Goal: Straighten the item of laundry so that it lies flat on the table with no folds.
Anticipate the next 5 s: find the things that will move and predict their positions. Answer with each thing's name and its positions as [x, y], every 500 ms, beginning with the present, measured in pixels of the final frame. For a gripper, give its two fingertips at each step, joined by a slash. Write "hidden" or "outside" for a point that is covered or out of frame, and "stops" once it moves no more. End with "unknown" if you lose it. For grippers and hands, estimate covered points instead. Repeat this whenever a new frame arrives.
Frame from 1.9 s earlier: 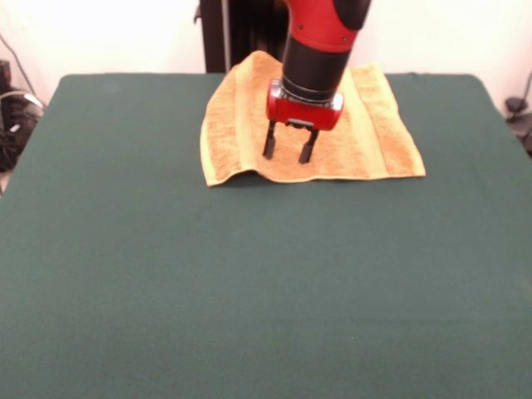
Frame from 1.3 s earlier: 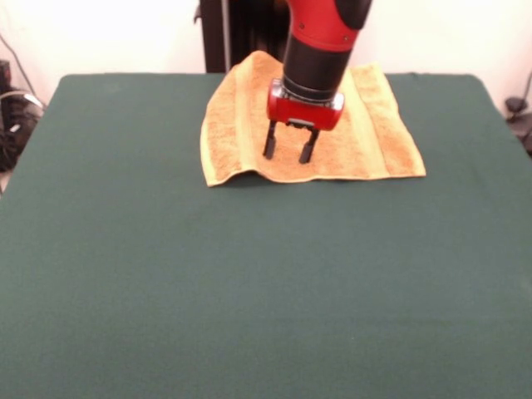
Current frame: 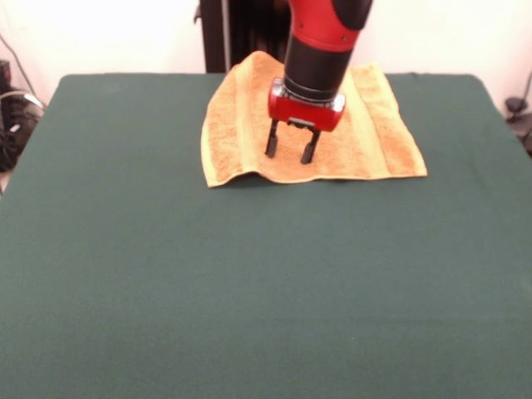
orange towel: [309, 124] [310, 124] [319, 126] [338, 130] [349, 133] [351, 134] [351, 134] [355, 135] [376, 137] [389, 138] [388, 139]
gripper: [308, 167]/[281, 160] [309, 167]/[282, 160] [331, 169]/[304, 164] [375, 173]/[347, 170] [388, 176]/[360, 172] [389, 176]/[360, 172] [389, 176]/[361, 172] [396, 177]/[367, 173] [441, 178]/[411, 174] [465, 175]/[435, 173] [431, 152]/[401, 151]

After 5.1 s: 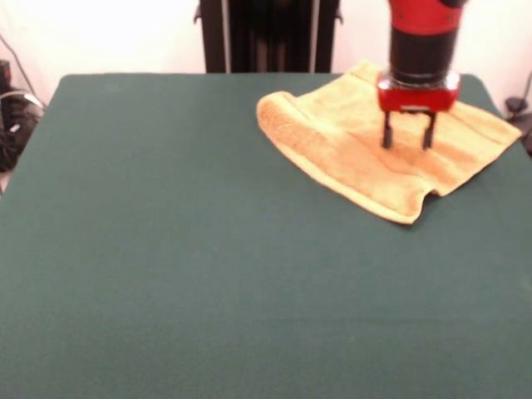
gripper: [425, 149]/[396, 148] [334, 105]/[307, 103] [291, 87]/[265, 86] [287, 83]/[262, 83] [287, 82]/[262, 83] [285, 82]/[261, 83] [290, 77]/[269, 80] [290, 75]/[268, 80] [290, 74]/[268, 79] [290, 74]/[268, 79] [275, 64]/[252, 67]

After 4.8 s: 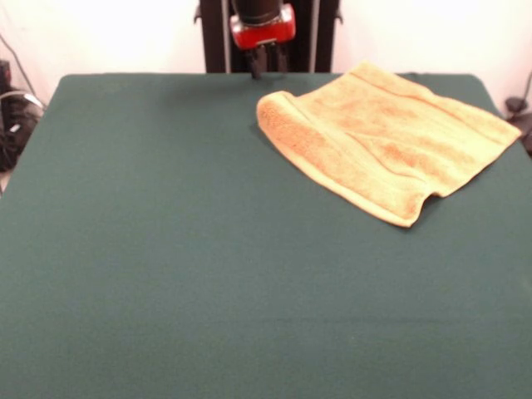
gripper: [286, 72]/[265, 77] [254, 45]/[231, 46] [234, 30]/[210, 30] [228, 29]/[204, 28] [226, 29]/[202, 29] [205, 49]/[180, 48] [173, 76]/[147, 73] [143, 93]/[116, 89] [133, 98]/[105, 94] [153, 100]/[125, 96] [226, 113]/[197, 112]

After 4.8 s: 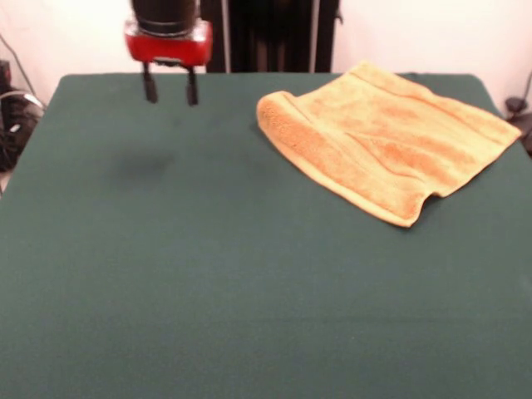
gripper: [194, 108]/[165, 105] [259, 118]/[230, 118] [267, 115]/[239, 115] [241, 99]/[215, 98] [242, 91]/[216, 90] [239, 88]/[213, 86] [249, 87]/[222, 85] [269, 86]/[242, 85] [274, 93]/[247, 91] [290, 106]/[263, 105] [307, 113]/[280, 112]

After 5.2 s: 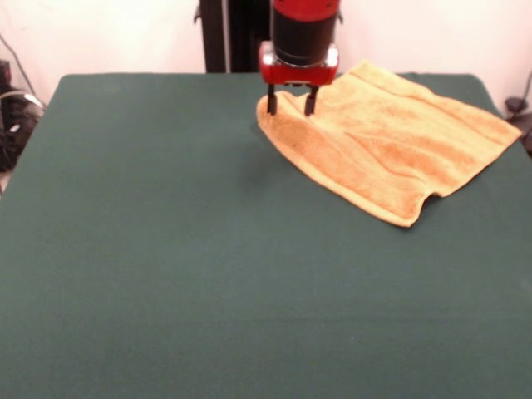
gripper: [310, 117]/[283, 116] [305, 118]/[278, 116] [292, 122]/[266, 120] [281, 133]/[256, 131] [278, 131]/[253, 128] [276, 130]/[251, 127] [275, 130]/[249, 127] [275, 133]/[250, 131] stops

